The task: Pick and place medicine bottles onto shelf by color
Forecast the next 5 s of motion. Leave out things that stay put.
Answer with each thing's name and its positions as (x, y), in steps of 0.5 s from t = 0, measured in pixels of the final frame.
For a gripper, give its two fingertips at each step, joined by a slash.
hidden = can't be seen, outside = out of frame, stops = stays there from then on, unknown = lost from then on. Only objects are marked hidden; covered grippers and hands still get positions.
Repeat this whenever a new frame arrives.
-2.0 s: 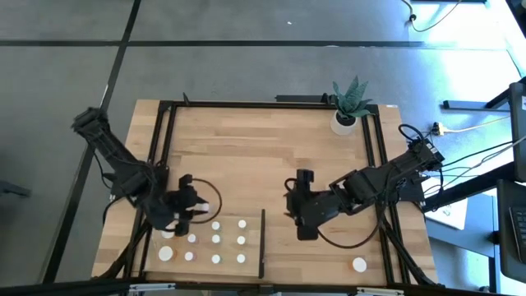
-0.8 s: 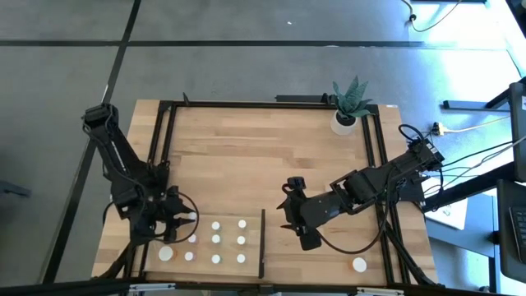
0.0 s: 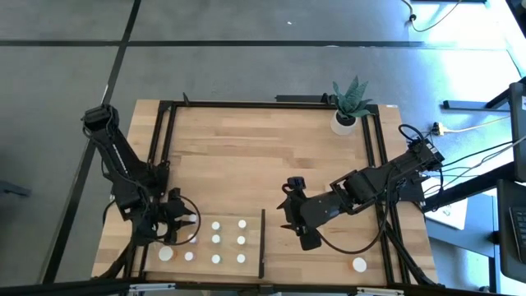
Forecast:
robot's left gripper: (195, 216)/(195, 223) (196, 216)/(195, 222) (196, 216)/(196, 222) (197, 216)/(197, 225) (197, 213)/(197, 228) (193, 213)/(190, 229) (178, 200)/(178, 215) (173, 202)/(174, 217) (172, 208)/(172, 223) (170, 213)/(171, 228) (177, 207)/(177, 222)

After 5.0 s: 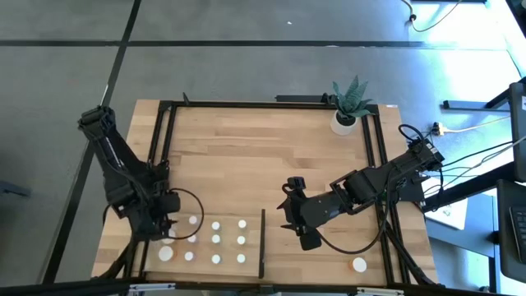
robot's left gripper: (177, 207)/(177, 222) (194, 194)/(194, 210) (200, 189)/(200, 206) (203, 189)/(203, 206) (209, 192)/(209, 210) (212, 194)/(211, 212) (218, 206)/(212, 224) stops
robot's right gripper: (282, 226)/(278, 209) (282, 226)/(278, 209) (284, 232)/(281, 216) (328, 255)/(326, 238) (356, 268)/(357, 251) (356, 275)/(357, 259) (360, 281)/(360, 264) (358, 285)/(358, 268) (351, 278)/(352, 261) (352, 279)/(357, 256) (357, 281)/(360, 258)

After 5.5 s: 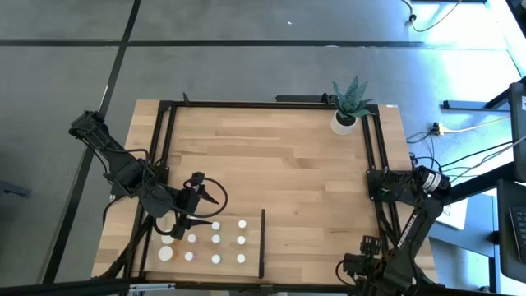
robot's left gripper: (219, 205)/(213, 223) (219, 205)/(213, 223) (219, 205)/(213, 223) (219, 205)/(213, 223) (219, 205)/(213, 223) (219, 205)/(213, 223) (219, 203)/(214, 221) (217, 178)/(218, 196) (218, 166)/(221, 183) (218, 160)/(221, 176) (217, 160)/(220, 176)
robot's right gripper: (360, 276)/(363, 254) (357, 274)/(360, 253) (354, 271)/(357, 255) (350, 266)/(353, 255) (339, 257)/(343, 247) (320, 242)/(322, 230) (289, 199)/(290, 187) (263, 169)/(266, 158) (256, 168)/(259, 159) stops

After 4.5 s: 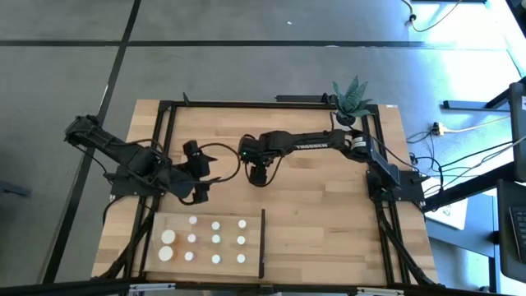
robot's left gripper: (218, 160)/(221, 176) (217, 160)/(220, 176) (217, 162)/(220, 178) (217, 162)/(220, 179) (216, 159)/(219, 174) (221, 151)/(225, 165) (238, 149)/(240, 164) (239, 145)/(240, 159) (249, 149)/(250, 163) stops
robot's right gripper: (255, 171)/(258, 162) (254, 171)/(257, 162) (253, 172)/(257, 160) (257, 168)/(262, 156) (258, 165)/(261, 152) (275, 155)/(280, 141) (279, 163)/(283, 146) (293, 157)/(300, 143) (289, 179)/(290, 164) (287, 184)/(288, 168) (287, 184)/(288, 168)

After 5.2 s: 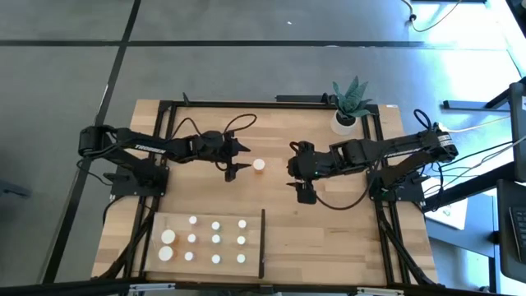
large white-capped orange bottle: (259, 166) (259, 166) (259, 166) (259, 166) (259, 166) (259, 166) (259, 166) (258, 165) (253, 165) (236, 167) (213, 176)
robot's left gripper: (251, 152)/(251, 165) (250, 150)/(251, 166) (255, 153)/(257, 170) (259, 154)/(260, 173) (260, 153)/(262, 173) (262, 155)/(264, 174) (263, 157)/(265, 172) (263, 160)/(264, 170) (260, 161)/(261, 170) (244, 160)/(246, 170) (219, 170)/(222, 180)

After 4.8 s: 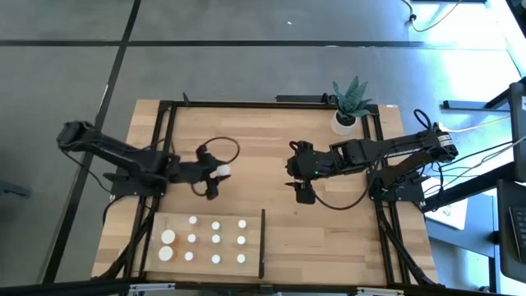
large white-capped orange bottle: (220, 172) (202, 183) (192, 194) (182, 205) (179, 209) (180, 208) (179, 209) (178, 210) (178, 212) (179, 214) (182, 209)
robot's left gripper: (228, 165)/(231, 175) (210, 178)/(212, 189) (200, 189)/(199, 200) (190, 207)/(185, 218) (190, 207)/(184, 218) (190, 207)/(184, 218) (189, 207)/(184, 218) (187, 210)/(182, 221) (188, 210)/(182, 220) (189, 215)/(182, 225) (191, 209)/(184, 220)
robot's right gripper: (285, 184)/(286, 168) (286, 184)/(286, 168) (286, 184)/(286, 168) (286, 184)/(286, 168) (286, 184)/(286, 168) (286, 184)/(286, 168) (283, 184)/(283, 168) (288, 211)/(280, 196) stops

